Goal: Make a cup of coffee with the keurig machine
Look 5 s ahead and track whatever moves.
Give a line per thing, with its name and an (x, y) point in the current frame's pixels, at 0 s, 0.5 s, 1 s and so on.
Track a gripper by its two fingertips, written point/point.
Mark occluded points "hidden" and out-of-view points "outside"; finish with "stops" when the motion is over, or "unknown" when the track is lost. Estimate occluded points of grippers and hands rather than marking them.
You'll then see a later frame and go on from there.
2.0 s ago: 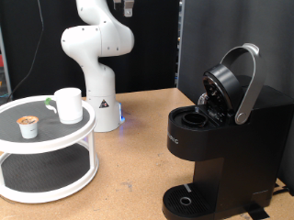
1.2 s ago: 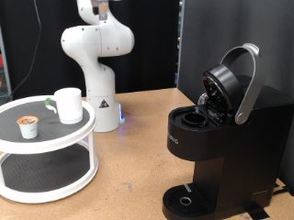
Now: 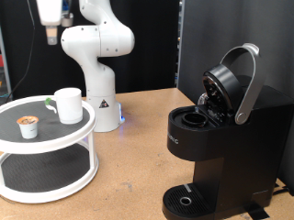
white coffee pod with orange lid: (28, 127) (28, 127) (28, 127) (28, 127) (28, 127) (28, 127) (28, 127) (28, 127) (28, 127) (24, 126) (20, 127)
gripper: (66, 37)/(63, 30) (44, 47)/(44, 39) (27, 54)/(28, 46) (24, 59)/(26, 50) (32, 84)/(32, 74) (28, 103)/(29, 92) (25, 118)/(26, 106) (31, 125)/(30, 112) (34, 127)/(33, 114) (35, 126)/(34, 117) (35, 123)/(35, 120)

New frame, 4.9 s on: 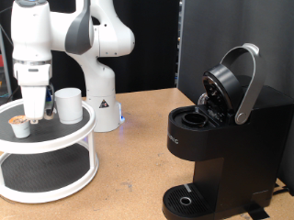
gripper: (35, 123)/(34, 119) (35, 121)/(35, 121) (35, 123)/(35, 120) (34, 127)/(34, 116) (28, 125)/(29, 113) (22, 125)/(23, 113) (19, 130)/(20, 118) (23, 131)/(26, 118) (24, 128)/(26, 115) (25, 126)/(26, 116) (25, 125)/(26, 117)

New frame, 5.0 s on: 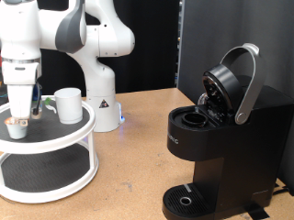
white coffee pod with orange lid: (17, 127) (21, 121) (23, 119) stops
gripper: (25, 125)/(26, 117) (26, 122)/(26, 118) (30, 115)/(30, 114) (31, 114)/(31, 113) (32, 114)/(32, 114) (33, 115)/(33, 113) (32, 119)/(33, 110) (32, 121)/(33, 108) (33, 119)/(32, 106) (31, 114)/(30, 102) (25, 117)/(25, 105)

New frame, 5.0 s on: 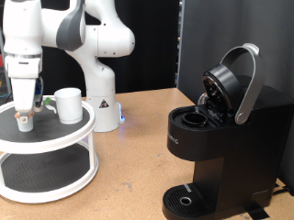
white coffee pod with orange lid: (25, 121) (25, 121) (25, 121) (25, 120) (26, 118) (30, 106) (34, 88) (40, 87) (60, 81) (84, 76) (110, 74)
gripper: (25, 117)/(25, 105) (24, 123)/(24, 111) (25, 126)/(25, 113) (26, 126)/(26, 113) (25, 122)/(25, 116) (27, 119)/(27, 113) (32, 101)/(32, 96) (35, 89)/(34, 85) (46, 86)/(46, 84) (74, 79)/(75, 77) (95, 76)/(96, 75)

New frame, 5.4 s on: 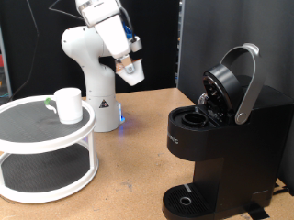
white coffee pod with orange lid: (130, 72) (153, 67) (164, 75) (169, 82) (174, 89) (185, 98) (191, 102) (191, 105) (190, 108) (193, 113) (195, 115)
gripper: (124, 70)/(124, 69) (139, 68)/(138, 68) (161, 70)/(159, 69) (169, 82)/(167, 81) (170, 83)/(168, 82) (179, 94)/(176, 92) (191, 99)/(189, 98) (197, 104)/(194, 103) (194, 109)/(191, 107) (193, 110)/(190, 108) (194, 116)/(187, 113)

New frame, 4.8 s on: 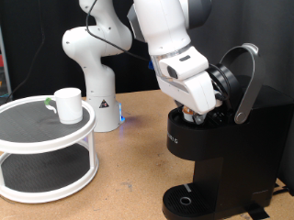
gripper: (193, 111)/(190, 110) (198, 122)/(186, 114) (201, 122)/(185, 112) (201, 106)/(184, 98) (196, 103)/(178, 94) (192, 108)/(173, 97) (188, 113)/(170, 101) (188, 115)/(171, 103) (189, 117)/(172, 104) (193, 118)/(177, 106) (192, 110)/(177, 103)

